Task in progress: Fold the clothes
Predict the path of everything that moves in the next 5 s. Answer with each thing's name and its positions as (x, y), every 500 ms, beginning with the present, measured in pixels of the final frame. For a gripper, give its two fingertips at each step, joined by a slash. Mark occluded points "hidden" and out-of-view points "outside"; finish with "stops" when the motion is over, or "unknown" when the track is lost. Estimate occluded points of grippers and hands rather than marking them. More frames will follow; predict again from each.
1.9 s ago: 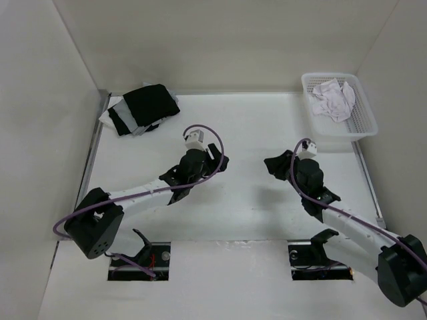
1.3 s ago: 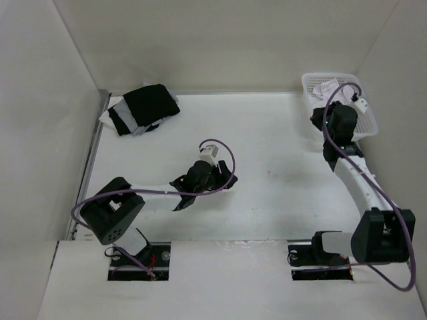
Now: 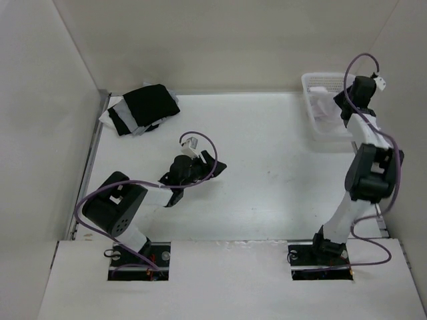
white tank top: (328, 105) (289, 129) (251, 152) (233, 163) (233, 163) (231, 165) (223, 175) (214, 184) (209, 181) (225, 178) (230, 177)
robot's left gripper: (217, 166)/(225, 165) (192, 148)/(199, 146) (172, 163)/(179, 158) (193, 187)/(199, 186) (198, 221)/(208, 221) (208, 221)/(216, 220) (206, 211)/(208, 211) (179, 131)/(181, 131) (160, 97)/(163, 98) (175, 103)/(183, 101) (172, 164)/(182, 161)
robot's right gripper: (339, 95)/(339, 95) (310, 78)/(310, 78) (239, 115)/(239, 115) (244, 131)/(244, 131) (233, 221)/(239, 218) (228, 230)/(235, 226) (234, 214)/(234, 214) (272, 146)/(272, 146) (261, 132)/(261, 132) (245, 89)/(247, 89) (242, 173)/(242, 173)

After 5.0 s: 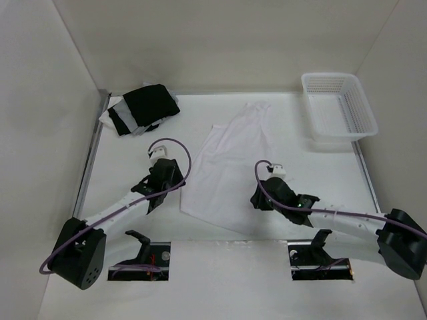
white tank top: (230, 177) (231, 176) (234, 172) (243, 166) (238, 167) (236, 169) (236, 169) (235, 169) (229, 182) (228, 178) (228, 175)
robot's left gripper: (171, 180)/(182, 177) (185, 189)/(187, 188) (177, 188)/(188, 186) (196, 188)/(206, 186) (196, 176)/(201, 175) (175, 193)/(182, 192) (186, 193)/(198, 192) (202, 181)/(204, 180) (194, 165)/(196, 165) (192, 141)/(199, 138) (182, 195)/(188, 193)
robot's right gripper: (251, 199)/(256, 199) (257, 197)/(257, 197) (264, 186)/(264, 186) (275, 179)/(275, 179) (273, 180)/(273, 180) (269, 183)/(269, 183) (266, 185)/(266, 185) (264, 183)/(264, 183) (269, 181)/(269, 181) (277, 159)/(280, 161) (271, 178)/(271, 178)

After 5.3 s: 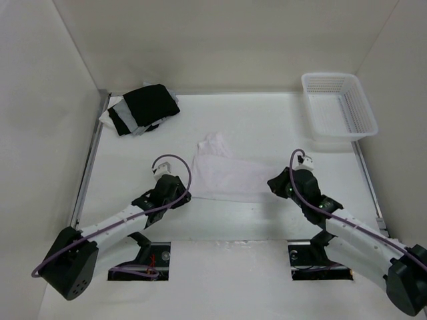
white tank top: (228, 175) (228, 175) (228, 175) (228, 175) (227, 176) (226, 177) (222, 167) (216, 153) (223, 158) (222, 123) (217, 67)
robot's left gripper: (182, 197)/(190, 194) (188, 194)/(192, 192) (188, 196)/(193, 194) (189, 194)/(191, 193) (181, 189)/(183, 188) (182, 191)/(183, 190) (181, 182)/(182, 181) (114, 103)/(115, 103) (135, 86)/(137, 85) (165, 74)/(167, 73) (137, 31)/(138, 30)
robot's right gripper: (268, 181)/(269, 181) (267, 182)/(268, 183) (267, 182)/(269, 183) (270, 183)/(273, 184) (270, 197)/(274, 200) (272, 202)/(275, 204) (272, 186)/(272, 186) (348, 99)/(348, 99) (312, 100)/(312, 100) (273, 67)/(273, 67) (290, 30)/(290, 30)

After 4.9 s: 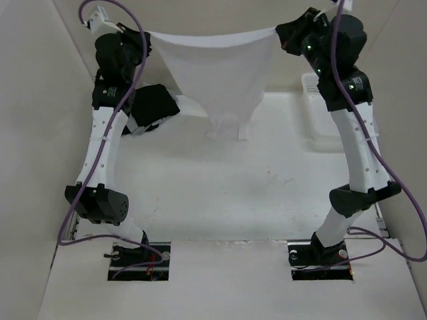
white tank top: (218, 73) (221, 109) (221, 160) (218, 165) (220, 155) (222, 144) (223, 139) (223, 139) (222, 148) (220, 163) (219, 177)
robot's left gripper: (147, 35)/(149, 34) (163, 115)/(165, 114) (161, 184)/(162, 183) (167, 150)/(169, 149) (180, 97)/(186, 92) (170, 164)/(177, 159) (176, 161)/(180, 157) (178, 159)/(180, 157) (175, 153)/(176, 152) (155, 149)/(157, 149) (170, 146)/(172, 145)
robot's right gripper: (278, 26)/(278, 26) (270, 128)/(270, 128) (257, 229)/(257, 229) (270, 158)/(270, 158) (263, 105)/(266, 108) (263, 164)/(263, 164) (260, 170)/(264, 173) (257, 167)/(259, 169) (262, 164)/(262, 164) (277, 172)/(277, 172) (260, 147)/(260, 147)

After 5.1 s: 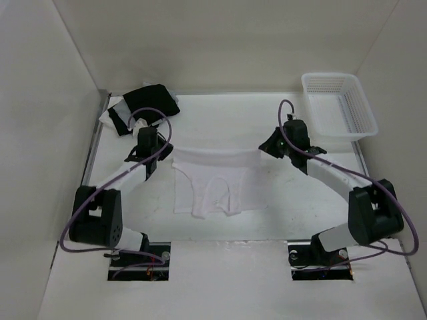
white tank top: (218, 181) (218, 180) (218, 180) (218, 181) (223, 180) (236, 179) stops
robot's left gripper: (170, 146)/(172, 145) (168, 154)/(170, 153) (167, 183)/(170, 181) (159, 186)/(163, 181) (171, 182)/(175, 179) (186, 176)/(191, 174) (182, 172)/(186, 170) (200, 179)/(205, 177) (217, 185)/(221, 184) (219, 191)/(222, 190) (201, 178)/(208, 176)
robot's right gripper: (260, 147)/(260, 147) (265, 164)/(265, 164) (260, 191)/(260, 191) (260, 190)/(266, 193) (264, 178)/(264, 178) (264, 159)/(264, 159) (214, 169)/(220, 169) (227, 158)/(227, 158) (220, 164)/(220, 164) (220, 154)/(220, 154) (222, 138)/(225, 139)

